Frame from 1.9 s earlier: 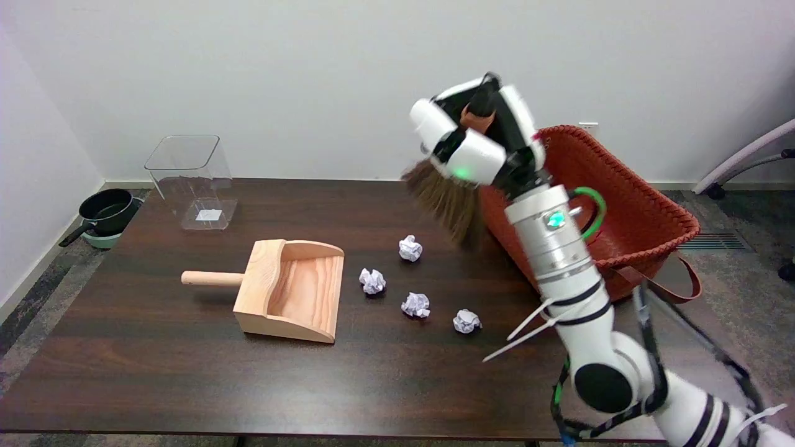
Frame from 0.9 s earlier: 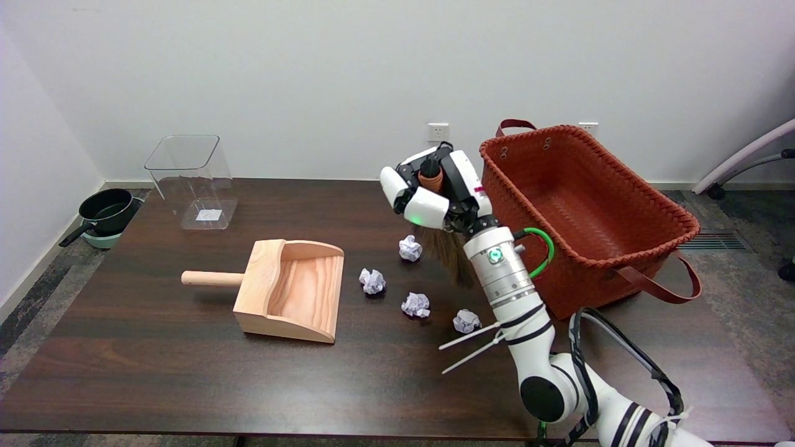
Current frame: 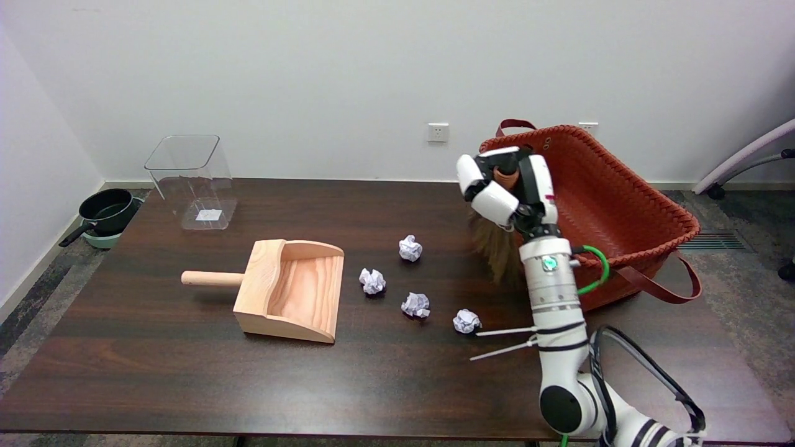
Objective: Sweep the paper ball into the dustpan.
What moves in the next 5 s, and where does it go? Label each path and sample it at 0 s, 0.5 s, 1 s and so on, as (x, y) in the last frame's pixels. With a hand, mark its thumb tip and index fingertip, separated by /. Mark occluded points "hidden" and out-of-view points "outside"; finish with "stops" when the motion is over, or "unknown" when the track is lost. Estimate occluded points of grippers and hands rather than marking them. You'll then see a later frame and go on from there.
brown straw hand broom: (498, 228) (492, 268) (445, 294) (377, 284) (342, 268) (317, 252) (354, 217) (407, 195) (443, 203) (443, 197) (434, 201)
crumpled paper ball: (416, 305) (416, 305) (407, 309) (360, 320) (345, 323) stops
crumpled paper ball: (466, 322) (466, 322) (448, 329) (389, 334) (366, 340) (354, 345) stops
white five-fingered robot hand: (465, 161)/(479, 174) (458, 199)/(474, 210) (398, 241)/(417, 249) (323, 239)/(342, 247) (284, 218)/(303, 227) (253, 195)/(273, 206) (298, 144)/(319, 161) (363, 112)/(379, 137) (399, 130)/(413, 151) (400, 130)/(413, 148) (393, 143)/(407, 158)

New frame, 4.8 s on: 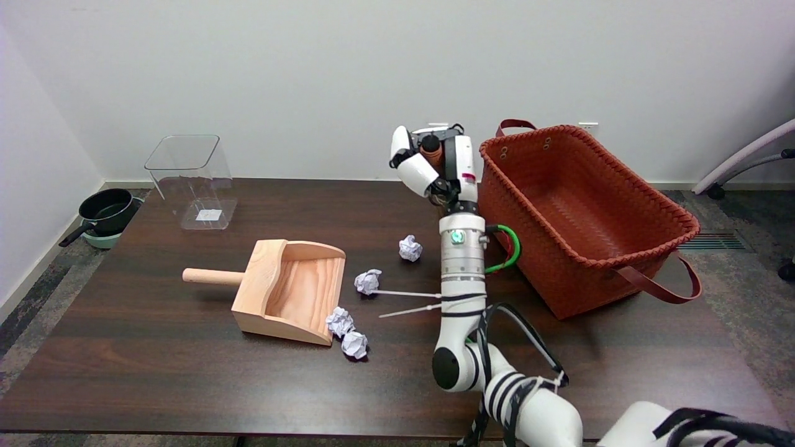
brown straw hand broom: (442, 192) (423, 213) (393, 228) (349, 236) (331, 234) (313, 231) (323, 244) (376, 280) (429, 316) (435, 335) (412, 343)
crumpled paper ball: (368, 282) (368, 282) (367, 282) (366, 283) (347, 294) (327, 305) (316, 312) stops
crumpled paper ball: (410, 248) (410, 248) (393, 253) (349, 264) (330, 277) (311, 290) (299, 298) stops
white five-fingered robot hand: (400, 130)/(414, 147) (384, 162)/(397, 175) (353, 183)/(366, 194) (299, 189)/(317, 199) (275, 172)/(295, 185) (252, 154)/(273, 172) (265, 158)/(286, 178) (335, 191)/(352, 215) (405, 225)/(418, 251) (418, 244)/(429, 271) (391, 253)/(402, 279)

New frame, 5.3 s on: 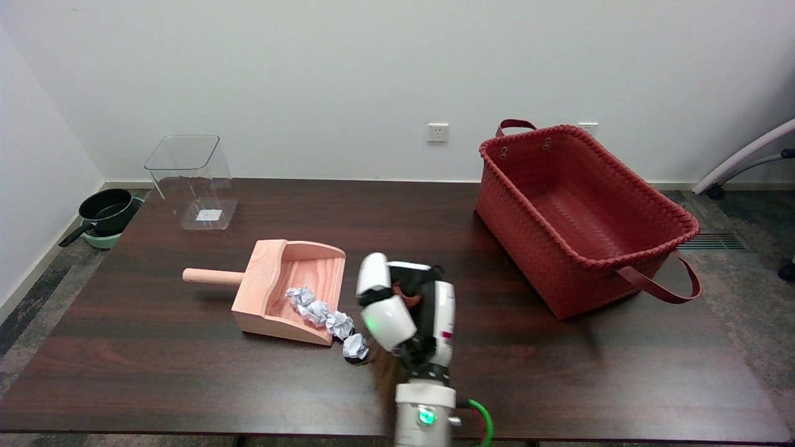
brown straw hand broom: (397, 348) (369, 317) (341, 286) (336, 263) (365, 254) (399, 252) (432, 262) (440, 287) (416, 300) (367, 292) (328, 274)
crumpled paper ball: (316, 312) (301, 315) (286, 317) (277, 319) stops
crumpled paper ball: (299, 298) (292, 297) (285, 296) stops
crumpled paper ball: (339, 324) (328, 319) (316, 314) (307, 308) (303, 304) stops
crumpled paper ball: (355, 346) (344, 341) (333, 335) (327, 332) stops
white five-fingered robot hand: (375, 258)/(386, 284) (340, 238)/(351, 261) (304, 218)/(317, 239) (295, 200)/(308, 220) (326, 186)/(337, 208) (368, 176)/(378, 201) (409, 180)/(417, 207) (422, 204)/(430, 231) (396, 220)/(405, 245) (336, 212)/(346, 236) (292, 197)/(303, 220)

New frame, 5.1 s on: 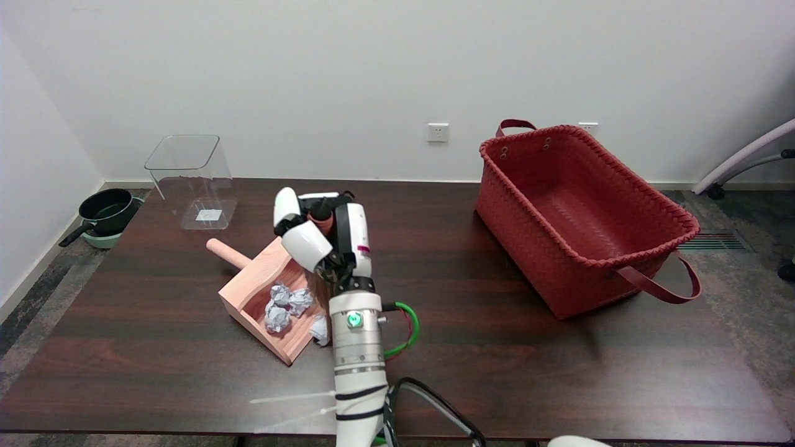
brown straw hand broom: (322, 269) (302, 242) (325, 225) (364, 244) (395, 272) (397, 333) (379, 374) (330, 377) (301, 361) (300, 350) (312, 341)
crumpled paper ball: (322, 329) (316, 323) (333, 346) (329, 346) (327, 346) (327, 346) (327, 346) (327, 346) hidden (330, 345) hidden
white five-fingered robot hand: (286, 192)/(297, 216) (260, 160)/(273, 184) (288, 129)/(302, 159) (346, 152)/(349, 197) (393, 183)/(386, 240) (404, 243)/(399, 298) (390, 281)/(398, 333) (331, 278)/(354, 325) (285, 253)/(321, 301) (261, 251)/(307, 293) (253, 261)/(305, 292)

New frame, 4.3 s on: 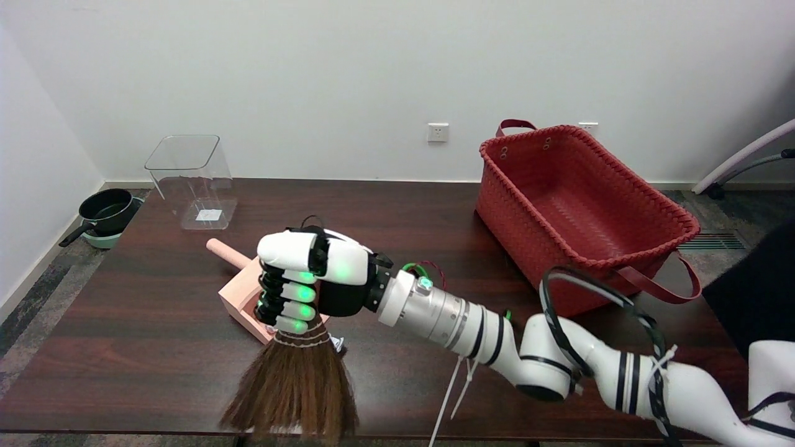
brown straw hand broom: (296, 354) (307, 344) (319, 335) (330, 325) (306, 323) (272, 302) (271, 297) (296, 301) (344, 319) (357, 334) (336, 337)
red woven basket: (581, 219) (580, 218) (579, 218) (578, 217) (566, 214) stops
white five-fingered robot hand: (265, 247)/(308, 293) (256, 257)/(306, 292) (248, 267)/(303, 291) (240, 277)/(301, 291) (204, 302)/(271, 304) (163, 305)/(244, 304) (165, 285)/(248, 296) (202, 270)/(275, 289) (269, 263)/(325, 285) (288, 266)/(341, 288) (258, 278)/(313, 295)

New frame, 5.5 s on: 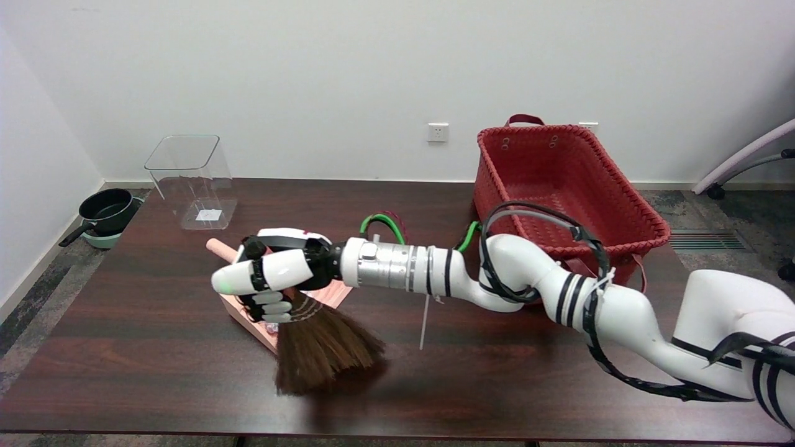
brown straw hand broom: (312, 327) (278, 298) (255, 292) (310, 270) (365, 248) (381, 243) (388, 242) (401, 243) (427, 246) (452, 248) (423, 265)
white five-fingered robot hand: (215, 282)/(278, 296) (178, 256)/(245, 274) (140, 264)/(224, 284) (213, 229)/(281, 253) (286, 194)/(339, 222) (300, 184)/(347, 214) (299, 179)/(343, 212) (308, 176)/(346, 209) (334, 174)/(361, 205) (360, 173)/(376, 201) (339, 196)/(356, 223)

